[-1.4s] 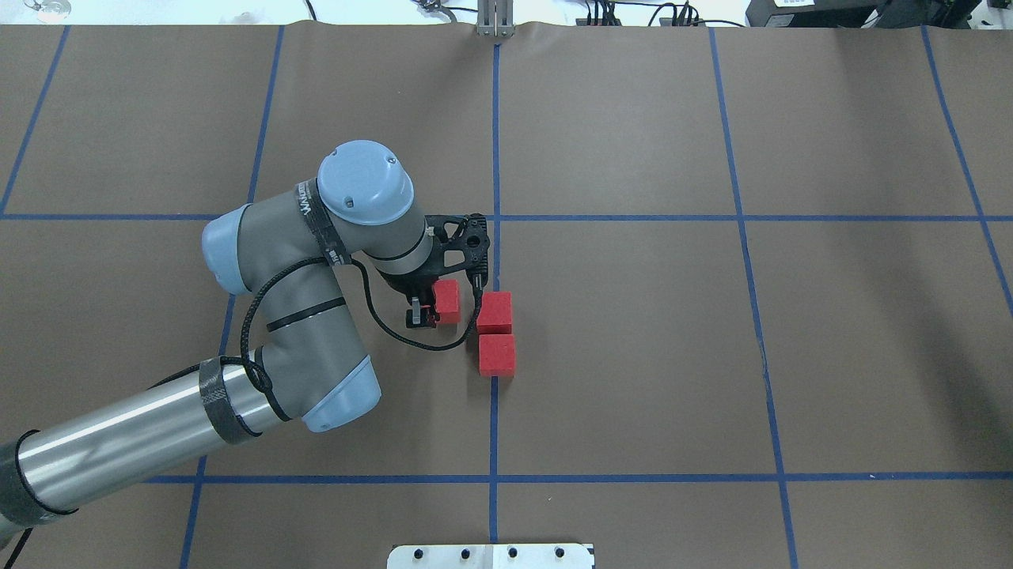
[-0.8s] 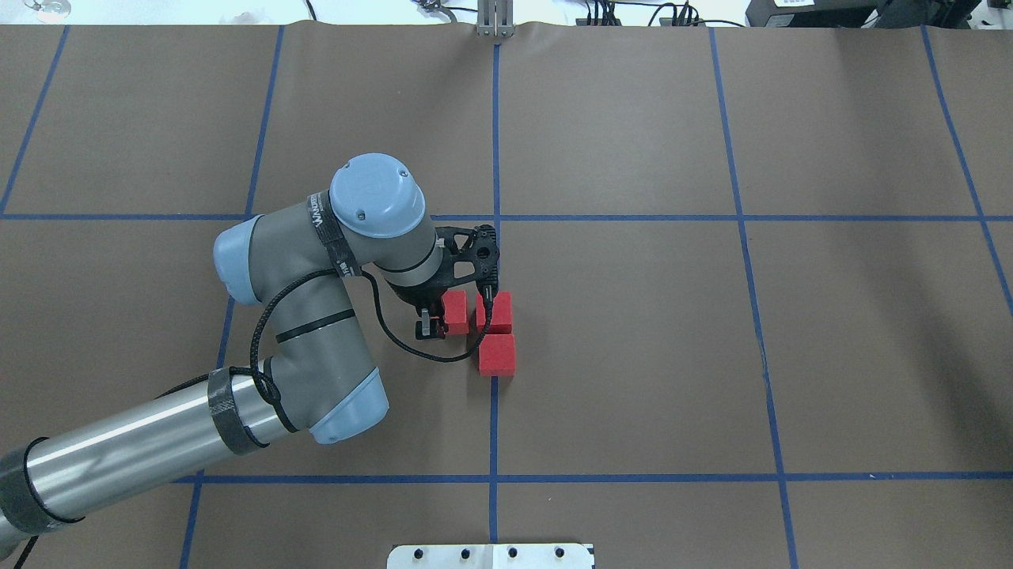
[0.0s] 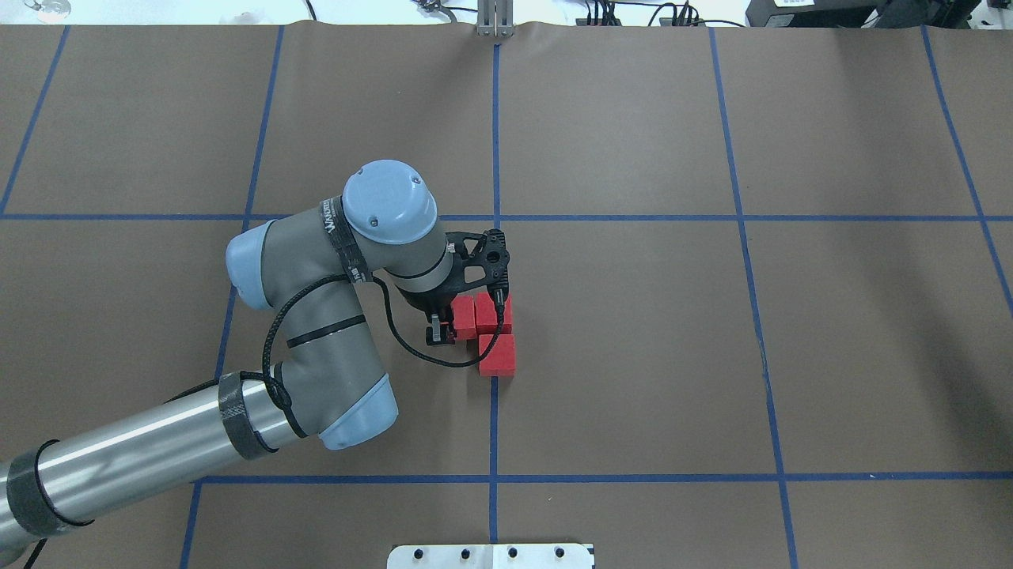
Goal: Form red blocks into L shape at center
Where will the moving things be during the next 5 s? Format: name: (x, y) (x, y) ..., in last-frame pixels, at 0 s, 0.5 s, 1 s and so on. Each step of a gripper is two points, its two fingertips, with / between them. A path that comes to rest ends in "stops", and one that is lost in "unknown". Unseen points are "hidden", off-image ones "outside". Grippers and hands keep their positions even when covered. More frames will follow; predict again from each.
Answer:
robot's left gripper: (451, 302)/(452, 334) (452, 300)/(453, 332) (452, 299)/(452, 331) (451, 298)/(451, 331) (450, 299)/(450, 331) (451, 291)/(452, 336) (427, 236)/(434, 294) (243, 193)/(279, 238) outside/(24, 239) outside outside

